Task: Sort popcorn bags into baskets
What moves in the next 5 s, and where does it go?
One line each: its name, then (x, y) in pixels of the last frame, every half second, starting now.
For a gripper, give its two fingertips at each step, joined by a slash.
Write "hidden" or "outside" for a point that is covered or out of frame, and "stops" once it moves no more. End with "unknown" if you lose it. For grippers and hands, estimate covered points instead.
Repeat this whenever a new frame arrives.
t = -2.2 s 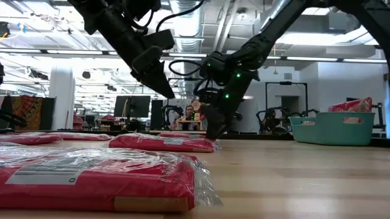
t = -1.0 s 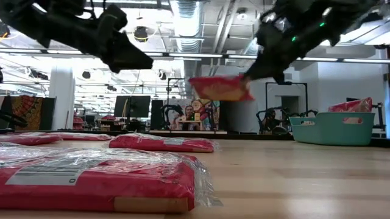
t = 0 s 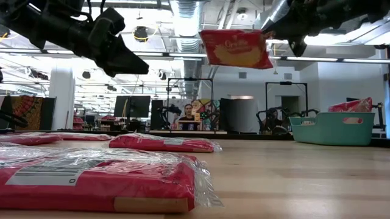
red popcorn bag: (236, 49) (278, 46) (289, 49) (288, 45) (290, 44) (294, 45) (298, 49) (301, 61) (305, 68) stops
robot's left gripper: (149, 70)/(149, 67) (141, 85)/(141, 83) (121, 111)/(118, 112) (134, 100)/(135, 101) (124, 56)/(120, 52) (105, 56)/(100, 53) (106, 67)/(103, 66) stops
robot's right gripper: (263, 32)/(263, 32) (297, 29)/(297, 29) (306, 33)/(306, 33) (307, 25)/(307, 25) (307, 25)/(307, 25) (313, 28)/(313, 28) (314, 27)/(314, 27) (320, 47)/(320, 47) stops

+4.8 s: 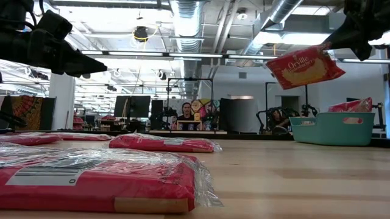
red popcorn bag: (305, 68) (306, 68) (307, 69) (309, 71) (311, 72) (307, 69) (308, 70) (316, 79) (320, 85) (330, 98) (337, 105)
robot's right gripper: (320, 47)/(320, 47) (318, 50)/(318, 51) (317, 50)/(317, 50) (319, 54)/(319, 54) (318, 52)/(318, 52) (317, 49)/(317, 49) (318, 50)/(318, 50) (321, 58)/(321, 58) (323, 65)/(323, 65) (328, 83)/(328, 83) (332, 85)/(332, 85)

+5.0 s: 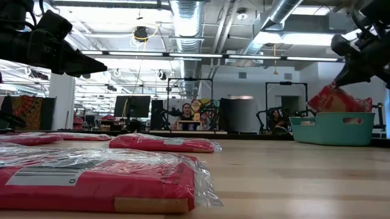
red popcorn bag: (337, 105) (332, 106) (302, 90) (281, 107) (282, 121) (283, 134) (281, 138) (279, 142) (282, 137) (293, 111) (329, 133)
robot's right gripper: (332, 85)/(332, 85) (335, 87)/(336, 87) (303, 62)/(303, 62) (286, 71)/(286, 71) (285, 98)/(287, 101) (300, 89)/(300, 96) (337, 119)/(317, 111) (316, 154)/(299, 138) (304, 150)/(303, 149) (295, 50)/(295, 50) (367, 117)/(367, 117)

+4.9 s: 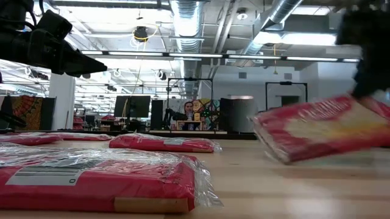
red popcorn bag: (326, 128) (340, 153) (341, 158) (343, 156) (332, 131) (321, 80) (331, 93) (331, 108) (330, 111) (330, 113) (339, 118)
robot's right gripper: (354, 101)/(354, 101) (388, 132)/(385, 135) (354, 105)/(337, 118) (371, 148)/(346, 159) (335, 115)/(334, 116) (326, 67)/(326, 67) (335, 82)/(336, 82) (336, 98)/(337, 97) (333, 104)/(335, 102) (334, 103)/(337, 99) (327, 102)/(335, 89)

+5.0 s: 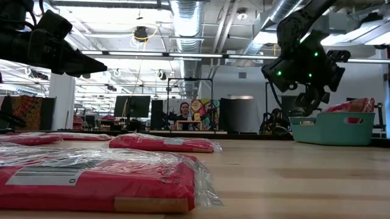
red popcorn bag: (163, 143) (163, 143) (163, 143) (163, 143) (159, 142) (162, 134) (192, 106) (213, 91) (206, 117) (199, 144) (190, 142)
robot's left gripper: (106, 67)/(103, 66) (106, 67)/(103, 66) (106, 67)/(103, 66) (106, 67)/(103, 66) (106, 68)/(103, 66) (106, 64)/(103, 57) (106, 65)/(103, 56) (117, 70)/(111, 65) (146, 92)/(141, 91) (163, 110)/(158, 114) (159, 116)/(152, 123)
robot's right gripper: (327, 102)/(335, 89) (299, 79)/(310, 73) (230, 80)/(235, 85) (199, 108)/(198, 113) (193, 151)/(193, 150) (197, 153)/(197, 153) (209, 65)/(209, 65) (233, 35)/(233, 35) (225, 71)/(225, 71) (232, 98)/(228, 103) (224, 162)/(224, 156)

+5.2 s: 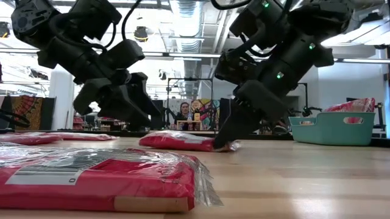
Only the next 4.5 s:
red popcorn bag: (186, 142) (208, 112) (210, 62) (210, 73) (204, 95) (202, 99) (203, 99) (208, 93) (244, 85) (294, 75)
robot's left gripper: (160, 115)/(150, 124) (170, 93)/(157, 107) (178, 81)/(170, 91) (181, 71)/(180, 72) (181, 87)/(180, 87) (181, 88)/(180, 88) (178, 91)/(178, 90) (187, 82)/(187, 82) (189, 84)/(189, 83) (183, 89)/(186, 91)
robot's right gripper: (227, 160)/(227, 158) (236, 74)/(236, 75) (246, 32)/(246, 32) (239, 39)/(238, 43) (235, 19)/(230, 33) (227, 79)/(225, 86) (244, 73)/(242, 77) (221, 68)/(219, 78) (234, 80)/(234, 80) (309, 63)/(310, 63)

